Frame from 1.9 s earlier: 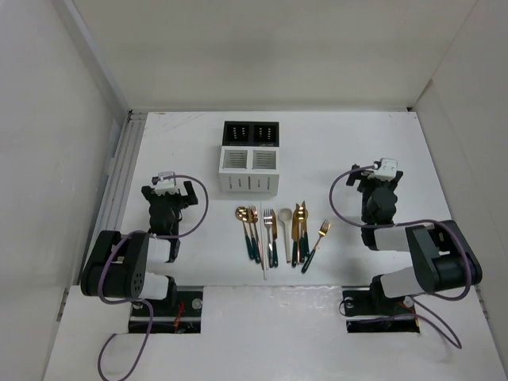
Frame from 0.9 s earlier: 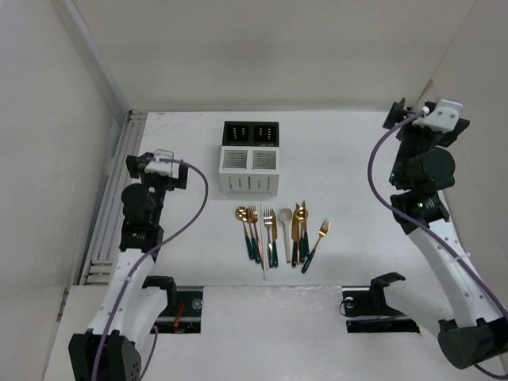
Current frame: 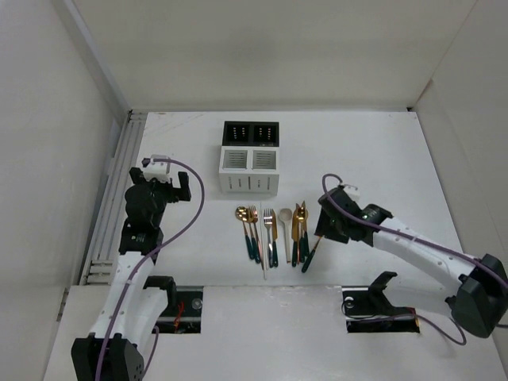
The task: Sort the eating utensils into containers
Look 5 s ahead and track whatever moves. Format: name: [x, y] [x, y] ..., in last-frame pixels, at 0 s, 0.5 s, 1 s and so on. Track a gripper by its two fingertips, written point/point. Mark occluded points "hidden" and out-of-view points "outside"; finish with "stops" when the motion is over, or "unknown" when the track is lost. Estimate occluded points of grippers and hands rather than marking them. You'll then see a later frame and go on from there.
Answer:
gold fork with green handle: [316, 246] [316, 246] [315, 246] [314, 246] [321, 239] [321, 182] [286, 118] [269, 107] [265, 116] [260, 122] [256, 127]
robot's left gripper: [155, 172]/[187, 176] [156, 172]/[188, 176] [156, 172]/[188, 176] [156, 171]/[187, 175] [155, 172]/[187, 176] [156, 174]/[187, 178] [157, 176]/[188, 180] [162, 175]/[192, 180] [173, 171]/[201, 179] [179, 172]/[206, 181] [198, 182]/[213, 187]
robot's right gripper: [317, 231]/[331, 235] [308, 256]/[320, 259] [305, 258]/[313, 260] [310, 259]/[313, 260] [318, 258]/[319, 259] [320, 203]/[322, 203] [284, 111]/[286, 111] [258, 118]/[260, 117] [259, 124]/[271, 120] [261, 114]/[288, 108] [295, 211]/[312, 209]

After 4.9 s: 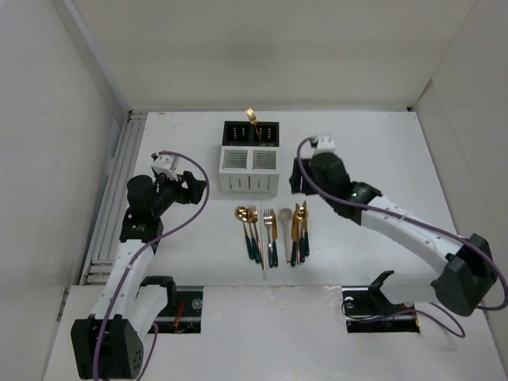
gold knife with green handle: [306, 229] [306, 229] [306, 229] [306, 227] [306, 224] [313, 194] [278, 127] [236, 102] [230, 117] [231, 126] [230, 126]
robot's left gripper: [187, 176]/[206, 181] [243, 201]/[253, 208] [230, 209]/[243, 211] [214, 201]/[229, 201] [207, 199]/[222, 198] [195, 194]/[211, 191] [178, 189]/[194, 185] [165, 189]/[182, 184] [164, 191]/[182, 184] [175, 186]/[192, 183] [181, 186]/[198, 184]
robot's right gripper: [290, 179]/[308, 177] [302, 227]/[317, 227] [306, 238]/[312, 238] [303, 237]/[307, 237] [303, 237]/[303, 237] [322, 223]/[323, 223] [285, 128]/[286, 128] [235, 118]/[236, 118] [229, 121]/[236, 117] [230, 123]/[248, 114] [280, 176]/[290, 175]

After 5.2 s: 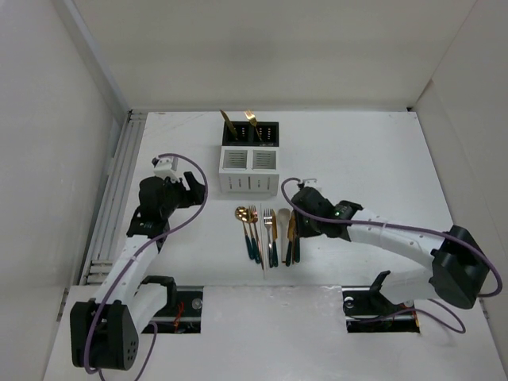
gold spoon with green handle: [298, 234] [298, 234] [300, 232] [308, 219] [316, 207] [321, 181] [273, 130] [258, 139] [261, 154] [255, 153] [255, 153]
robot's left gripper: [186, 187]/[205, 186] [190, 189]/[210, 189] [189, 187]/[209, 187] [188, 186]/[209, 186] [187, 186]/[209, 185] [186, 186]/[211, 186] [193, 189]/[217, 190] [188, 189]/[213, 190] [187, 189]/[211, 189] [209, 189]/[228, 198] [222, 199]/[234, 196]
robot's right gripper: [296, 230]/[304, 228] [301, 244]/[307, 243] [297, 246]/[302, 246] [297, 244]/[302, 245] [301, 242]/[303, 242] [318, 193]/[320, 193] [268, 142]/[270, 142] [256, 145]/[258, 144] [257, 150]/[268, 145] [269, 140]/[289, 135] [302, 175]/[321, 177]

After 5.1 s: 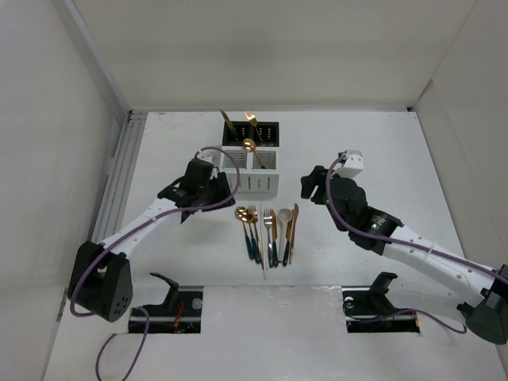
gold spoon with green handle: [245, 232] [245, 232] [251, 229] [251, 229] [249, 229] [252, 230] [249, 231] [243, 218] [250, 176] [257, 120] [262, 128]
gold spoon with green handle: [252, 236] [252, 236] [258, 234] [258, 234] [261, 234] [261, 235] [261, 241] [259, 247] stops
copper fork: [256, 234] [256, 234] [263, 235] [263, 235] [265, 236] [265, 237] [266, 242] [266, 246] stops
robot's left gripper: [223, 204]/[235, 201] [238, 243]/[252, 245] [242, 240]/[253, 241] [243, 239]/[253, 240] [247, 237]/[257, 238] [248, 239]/[253, 240] [249, 242]/[252, 242] [238, 228]/[241, 229] [250, 194]/[253, 195] [259, 129]/[262, 130] [263, 134]/[266, 135]
robot's right gripper: [303, 177]/[321, 179] [308, 190]/[327, 193] [315, 193]/[334, 196] [318, 194]/[337, 197] [319, 195]/[338, 198] [322, 195]/[343, 198] [322, 196]/[344, 198] [318, 190]/[338, 192] [314, 186]/[335, 187] [310, 170]/[330, 172] [316, 170]/[336, 172]

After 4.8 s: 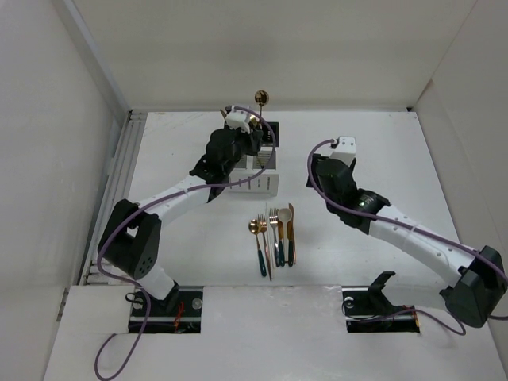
gold spoon with green handle: [260, 121] [265, 136] [270, 148] [274, 155] stops
gold spoon with green handle: [259, 247] [259, 247] [259, 247] [259, 247] [259, 247] [259, 247] [259, 247] [256, 247] [256, 248] [257, 249] [252, 238]
robot's left gripper: [259, 130]/[262, 131] [264, 143]/[267, 143] [256, 141]/[268, 144] [264, 186]/[273, 191] [262, 234]/[271, 241] [258, 250]/[267, 256] [256, 252]/[265, 257] [253, 248]/[261, 252] [250, 247]/[259, 251] [249, 256]/[255, 258] [249, 250]/[252, 251]
robot's right gripper: [314, 169]/[334, 171] [322, 169]/[343, 171] [326, 171]/[348, 173] [318, 182]/[339, 185] [324, 196]/[344, 199] [332, 201]/[352, 205] [332, 202]/[352, 206] [336, 203]/[356, 208] [341, 204]/[361, 209] stops

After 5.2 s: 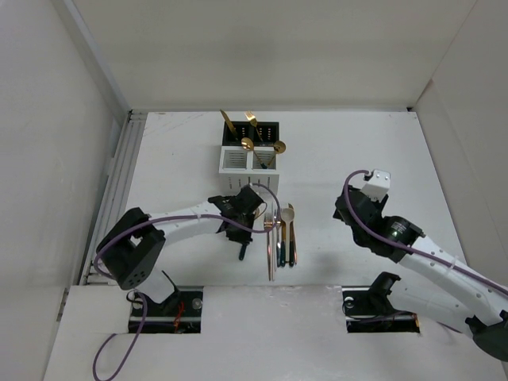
gold spoon with green handle: [249, 233] [260, 204] [265, 147] [266, 137] [272, 148] stops
robot's left gripper: [245, 242]/[249, 243] [257, 214]/[260, 215] [265, 149]/[268, 150] [265, 140]/[268, 141] [249, 137]/[265, 141] [214, 168]/[232, 168] [205, 194]/[222, 193] [202, 195]/[219, 193] stops
robot's right gripper: [342, 202]/[362, 207] [339, 198]/[359, 203] [321, 189]/[341, 192] [316, 189]/[337, 191] [310, 200]/[323, 199] [302, 226]/[312, 225] [290, 236]/[302, 233] [282, 233]/[289, 231] [281, 234]/[290, 232] [284, 234]/[291, 233] [285, 232]/[287, 231]

